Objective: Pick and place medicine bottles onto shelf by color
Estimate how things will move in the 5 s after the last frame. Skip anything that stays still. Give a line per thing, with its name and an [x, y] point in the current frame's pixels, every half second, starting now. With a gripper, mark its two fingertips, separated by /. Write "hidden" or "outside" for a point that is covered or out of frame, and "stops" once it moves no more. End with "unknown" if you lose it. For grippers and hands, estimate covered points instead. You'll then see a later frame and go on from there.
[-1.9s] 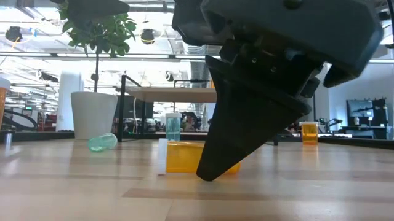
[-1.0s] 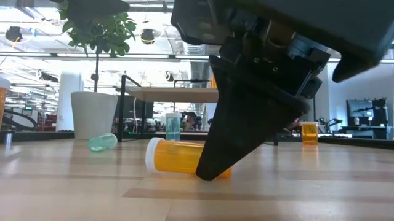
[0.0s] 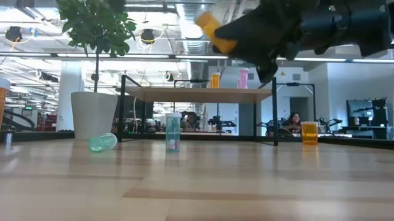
orange medicine bottle: [216, 32] [222, 10] [222, 9] [222, 9] [222, 8] [222, 8] [222, 5] [220, 23] [221, 52] [218, 70] [215, 78]
robot's left gripper: outside [200, 4]/outside [218, 11]/outside [217, 10]/outside [216, 4]/outside [216, 1]/outside [216, 2]/outside [216, 19]/[218, 12] [217, 50]/[220, 48] [216, 63]/[219, 61] [214, 69]/[217, 67]
robot's right gripper: [216, 34]/[215, 48] [221, 13]/[218, 27] [221, 11]/[218, 25] [221, 10]/[218, 25] [221, 11]/[218, 25] [222, 4]/[216, 30] [223, 19]/[217, 50] [227, 65]/[223, 90] [234, 105]/[235, 122] stops

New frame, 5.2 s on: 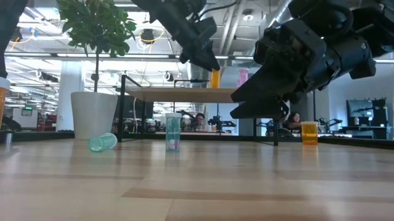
robot's left gripper: [214, 71]/[217, 70] [215, 73]/[218, 72] [212, 76]/[217, 74] [201, 62]/[207, 59] [178, 24]/[181, 17] [158, 21]/[157, 8] [155, 25]/[153, 12] stops
robot's right gripper: [231, 100]/[232, 118] [231, 100]/[232, 118] [231, 98]/[231, 117] [230, 94]/[230, 114] [229, 90]/[228, 110] [199, 105]/[203, 116] [176, 127]/[186, 133] [176, 132]/[186, 136] [178, 135]/[187, 138] [178, 143]/[188, 145] [164, 158]/[176, 158]

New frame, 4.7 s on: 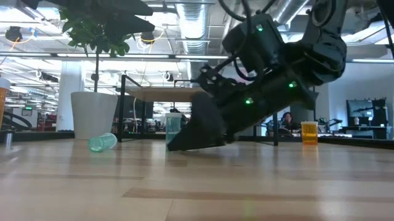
teal medicine bottle with pills: [173, 133] [173, 133] [176, 109] [176, 81] [175, 79] [175, 78] [176, 76] [175, 61] [180, 56] [187, 76] [188, 85]
robot's left gripper: [154, 28]/[152, 15] [154, 28]/[152, 14] [158, 42]/[154, 29] [178, 63]/[175, 43] [189, 69]/[188, 53] [188, 65]/[186, 56] [185, 63]/[184, 58] [183, 48]/[185, 44] [184, 42]/[187, 40] [192, 78]/[195, 77] [192, 75]/[196, 74]
robot's right gripper: [170, 157]/[182, 157] [165, 159]/[175, 159] [168, 136]/[173, 138] [167, 96]/[173, 100] [167, 95]/[172, 98] [167, 94]/[172, 98] [167, 94]/[173, 98] [180, 114]/[189, 117] stops

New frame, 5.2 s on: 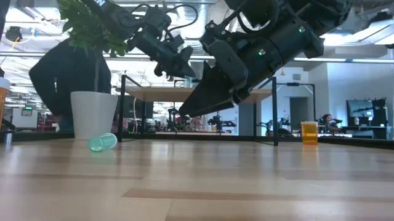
light green medicine bottle: [102, 142] [102, 142] [102, 142] [102, 142] [102, 142] [113, 143] [141, 144] [168, 146] [178, 146] [179, 146] [194, 147]
robot's left gripper: [190, 78]/[194, 77] [189, 79]/[194, 77] [182, 73]/[190, 71] [166, 45]/[171, 40] [104, 88]/[106, 77] [76, 136]/[81, 135] [100, 144]/[103, 144] [125, 129]/[128, 122] [129, 126]/[131, 121] [142, 152]/[142, 149] [175, 154]/[178, 153]
robot's right gripper: [181, 113]/[191, 117] [180, 112]/[190, 117] [180, 111]/[190, 116] [179, 110]/[189, 115] [176, 105]/[187, 112] [169, 93]/[181, 104] [167, 90]/[180, 103] [169, 95]/[185, 111] [199, 117]/[221, 128] [196, 129]/[223, 141] [193, 146]/[222, 155]

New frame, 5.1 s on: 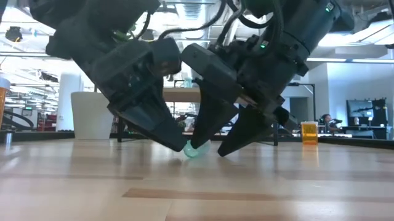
light green medicine bottle: [197, 147] [199, 147] [203, 146] [208, 145] [212, 131] [213, 85] [212, 52] [213, 37] [213, 23] stops
robot's left gripper: [179, 151]/[181, 148] [192, 137]/[191, 127] [167, 87]/[165, 78] [155, 61]/[154, 48] [155, 58]/[154, 44] [162, 2]/outside [191, 3]/outside [207, 31]/[206, 4] [214, 20]/outside [213, 16]/[212, 1] [213, 17]/[212, 5]
robot's right gripper: [194, 146]/[222, 155] [190, 144]/[219, 155] [187, 142]/[215, 152] [209, 155]/[229, 157] [226, 153]/[234, 153] [213, 88]/[220, 91] [215, 31]/[216, 42] stops

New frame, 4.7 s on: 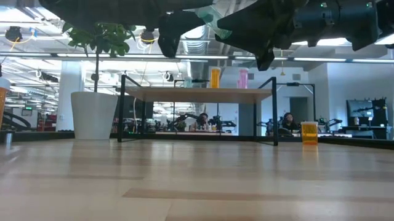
light green medicine bottle: [214, 20] [214, 21] [211, 34] [192, 50] [187, 67] [187, 78] stops
robot's left gripper: [213, 16]/[212, 4] [213, 16]/[212, 5] [208, 32]/[209, 22] [186, 49]/[189, 44] [185, 62]/[189, 60] [186, 75]/[190, 74] [185, 76]/[188, 75] [187, 76]/[191, 75] [185, 77]/[189, 76] [188, 75]/[193, 74] [189, 74]/[194, 73]
robot's right gripper: [216, 28]/[215, 39] [217, 30]/[216, 46] [228, 36]/[227, 57] [229, 38]/[228, 58] [228, 38]/[228, 58] [229, 40]/[228, 60] stops

